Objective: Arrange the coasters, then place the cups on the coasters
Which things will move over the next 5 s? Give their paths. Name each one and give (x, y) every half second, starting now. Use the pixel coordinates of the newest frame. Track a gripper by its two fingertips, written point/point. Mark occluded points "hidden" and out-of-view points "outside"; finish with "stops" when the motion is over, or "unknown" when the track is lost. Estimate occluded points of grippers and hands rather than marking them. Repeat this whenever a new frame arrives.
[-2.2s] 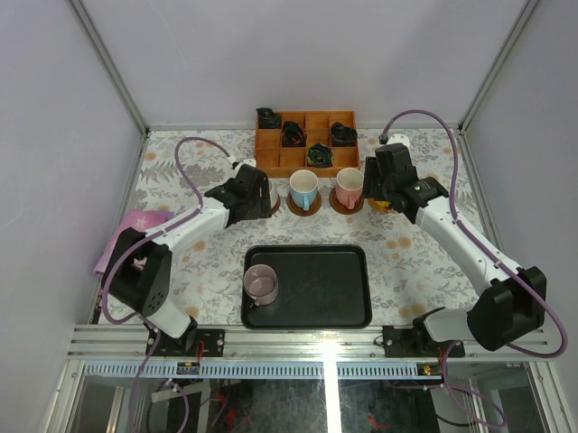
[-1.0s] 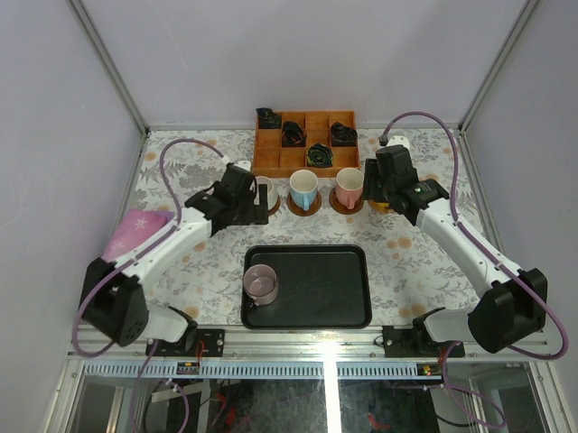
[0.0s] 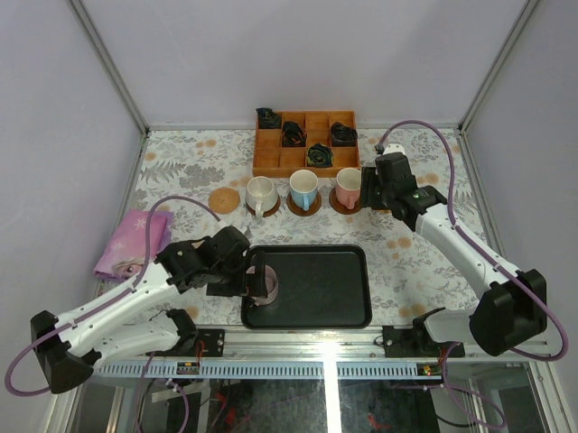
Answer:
mauve cup: (260, 284) (260, 284) (260, 282) (262, 275) (260, 255) hidden hidden (214, 189) (217, 184) (217, 186) (220, 188)
robot's left gripper: (235, 295)/(267, 295) (233, 302)/(263, 303) (248, 298)/(262, 300) (257, 298)/(260, 299) (255, 272)/(258, 272) (213, 240)/(216, 239) (208, 217)/(211, 216) (212, 206)/(215, 206) (214, 200)/(217, 200) (214, 202)/(217, 202) (218, 205)/(221, 204)

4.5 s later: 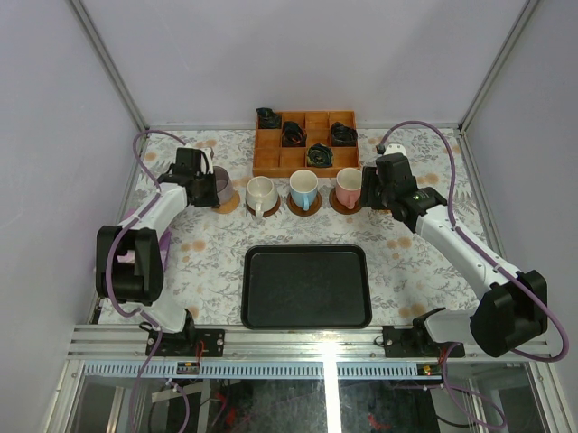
robot's left gripper: (214, 202)/(217, 202) (218, 205)/(221, 204) (218, 205)/(222, 205) (218, 208)/(221, 208) (218, 209)/(221, 209) (213, 209)/(224, 208) (213, 209)/(223, 208) (213, 209)/(222, 208) (209, 207)/(222, 205) (187, 196)/(214, 190) (143, 204)/(173, 187)
robot's right gripper: (362, 196)/(379, 197) (362, 197)/(379, 197) (362, 197)/(379, 198) (362, 198)/(379, 199) (362, 199)/(378, 199) (361, 200)/(377, 200) (360, 201)/(376, 201) (359, 201)/(376, 201) (360, 201)/(377, 201) (391, 187)/(412, 190) (453, 188)/(475, 202)

